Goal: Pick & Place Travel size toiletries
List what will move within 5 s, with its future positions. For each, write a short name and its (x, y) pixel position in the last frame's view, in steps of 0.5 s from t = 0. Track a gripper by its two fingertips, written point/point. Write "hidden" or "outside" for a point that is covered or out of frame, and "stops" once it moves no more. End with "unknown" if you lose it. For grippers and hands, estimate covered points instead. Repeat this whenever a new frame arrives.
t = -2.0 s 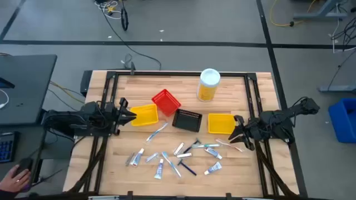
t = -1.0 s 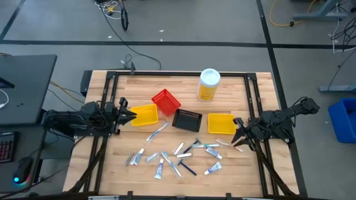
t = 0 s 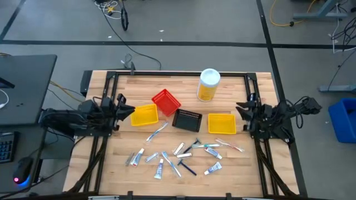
red and white wrapped toothbrush: (230, 145) (230, 145) (230, 145) (230, 145) (230, 145) (230, 145) (229, 145) (223, 144) hidden hidden (228, 119)
robot's left gripper: (135, 108)/(135, 110) (143, 106)/(143, 108) (153, 105)/(153, 112) stops
robot's right gripper: (236, 107)/(236, 103) (217, 117)/(217, 110) (223, 142)/(223, 136) (233, 148)/(235, 143) (229, 149)/(232, 143) (231, 147)/(233, 142) (231, 145)/(232, 144) (223, 148)/(223, 147) (227, 129)/(227, 127) (227, 119)/(228, 118) (230, 121)/(230, 120)

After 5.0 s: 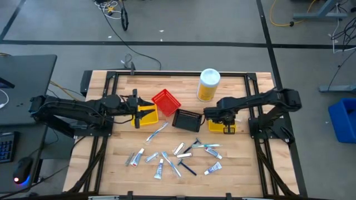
green and white wrapped toothbrush: (206, 146) (206, 146) (206, 146) (206, 146) hidden hidden hidden (234, 132) (236, 124) (234, 124) (231, 125)
robot's right gripper: (230, 121)/(230, 120) (229, 123)/(229, 118) (219, 130)/(219, 125) (209, 149)/(208, 142) (207, 148)/(206, 142) (207, 146)/(206, 142) (208, 147)/(208, 145) (219, 134)/(219, 132) (233, 123)/(233, 121) (231, 124)/(231, 122) (229, 127)/(229, 124)

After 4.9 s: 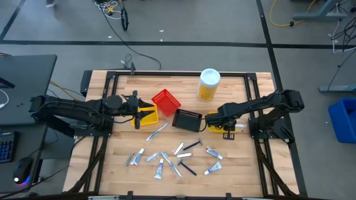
robot's left gripper: (154, 106)/(155, 111) (154, 106)/(155, 111) (153, 110)/(154, 115) (156, 127)/(155, 132) (158, 138)/(158, 143) (151, 130)/(153, 134) (150, 134)/(153, 137) (151, 136)/(153, 139) (151, 138)/(152, 139) (152, 138)/(152, 138) (155, 137)/(155, 137)
robot's right gripper: (230, 127)/(230, 124) (228, 129)/(229, 122) (218, 128)/(218, 122) (201, 130)/(201, 125) (197, 130)/(197, 124) (196, 130)/(197, 124) (195, 130)/(196, 123) (195, 130)/(196, 124) (195, 130)/(196, 123) (189, 130)/(189, 123) (184, 133)/(184, 125)

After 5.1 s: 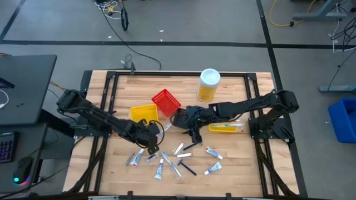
blue and white wrapped toothbrush: (160, 133) (163, 132) (165, 131) (166, 131) (166, 131) (166, 126) (186, 118) (218, 118) (231, 122) (229, 126) (229, 128)
robot's left gripper: (156, 137)/(156, 137) (160, 135)/(160, 135) (161, 134)/(161, 134) (163, 135)/(163, 136) (163, 135)/(163, 136) (161, 124)/(163, 128) (155, 115)/(157, 118) stops
robot's right gripper: (182, 134)/(181, 126) (169, 139)/(166, 130) (165, 138)/(163, 130) (164, 133)/(163, 129) (163, 132)/(163, 131) (165, 126)/(165, 125) (183, 116)/(183, 115) (223, 119)/(223, 118) (228, 124)/(228, 122) (224, 125)/(224, 121) (227, 126)/(227, 119)

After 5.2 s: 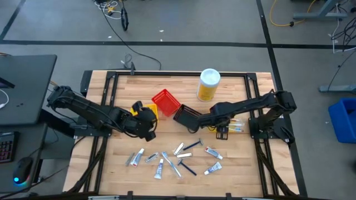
small toothpaste tube: (214, 153) (214, 153) (214, 153) (214, 153) (214, 153) (214, 153) hidden hidden hidden (204, 147) (191, 122)
robot's left gripper: (156, 117)/(157, 120) (155, 129)/(156, 132) (159, 139)/(159, 142) stops
robot's right gripper: (223, 128)/(224, 121) (209, 135)/(209, 127) (191, 139)/(190, 129) (189, 139)/(189, 131) (189, 139)/(188, 135) (194, 148)/(193, 144) (208, 155)/(207, 147) (216, 157)/(219, 149) (216, 155)/(217, 150) (210, 153)/(210, 150) (189, 121)/(190, 118)

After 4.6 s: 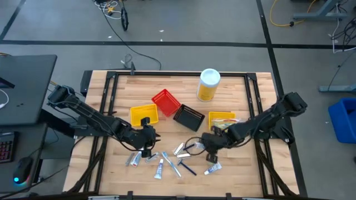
small toothpaste tube: (204, 147) (188, 116) stops
robot's left gripper: (160, 136)/(160, 140) (161, 137)/(161, 140) (161, 137)/(161, 140) (161, 135)/(161, 139) (162, 130)/(163, 134) (162, 130)/(163, 134) (162, 130)/(163, 134) (162, 135)/(163, 139) (165, 142)/(166, 145) (169, 143)/(169, 146) (169, 138)/(169, 142)
robot's right gripper: (204, 148)/(205, 144) (189, 118)/(190, 115) (190, 119)/(191, 114) (206, 121)/(207, 114) (232, 130)/(234, 124) (227, 130)/(230, 124) (222, 135)/(225, 127) (211, 144)/(213, 136) (201, 161)/(199, 152) (195, 151)/(194, 142) (193, 148)/(193, 140)

